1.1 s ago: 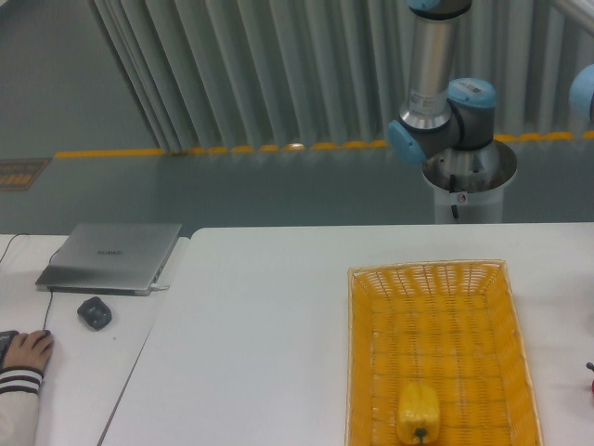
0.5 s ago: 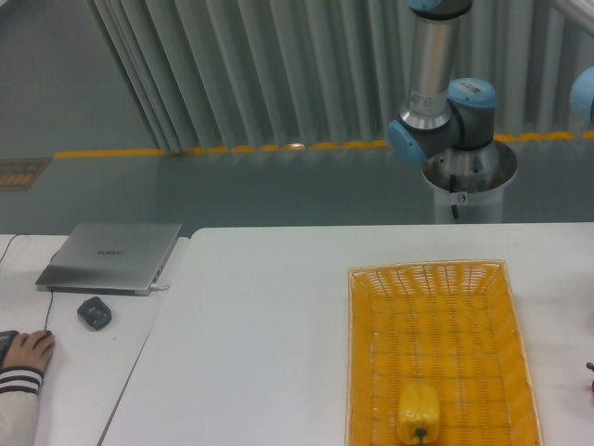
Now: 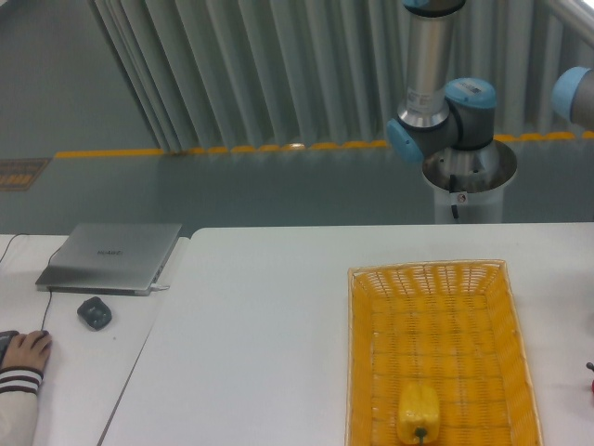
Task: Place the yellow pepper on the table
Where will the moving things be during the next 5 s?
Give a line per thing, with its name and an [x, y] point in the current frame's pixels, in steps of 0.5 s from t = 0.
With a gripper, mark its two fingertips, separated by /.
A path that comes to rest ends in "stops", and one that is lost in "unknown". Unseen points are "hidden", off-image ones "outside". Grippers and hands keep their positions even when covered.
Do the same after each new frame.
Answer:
gripper: outside outside/[555, 250] [548, 285]/[495, 264] [512, 321]/[455, 304] [476, 350]/[421, 333] [471, 378]/[416, 360] [454, 382]/[400, 364] [447, 396]/[395, 376] [444, 403]/[393, 383] [442, 409]/[391, 389] [445, 416]/[394, 396]

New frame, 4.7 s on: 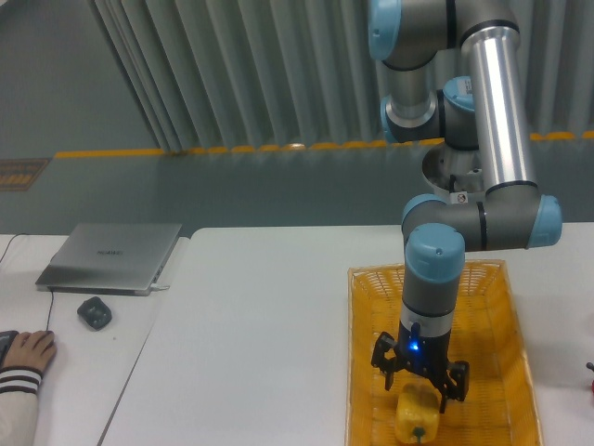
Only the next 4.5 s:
yellow bell pepper: [418, 413] [420, 401] [422, 389] [477, 362] hidden hidden hidden hidden hidden hidden
gripper: [443, 411]/[392, 391] [445, 415]/[404, 400] [439, 398]/[409, 388] [495, 356]/[461, 349] outside/[592, 338] outside outside outside outside outside

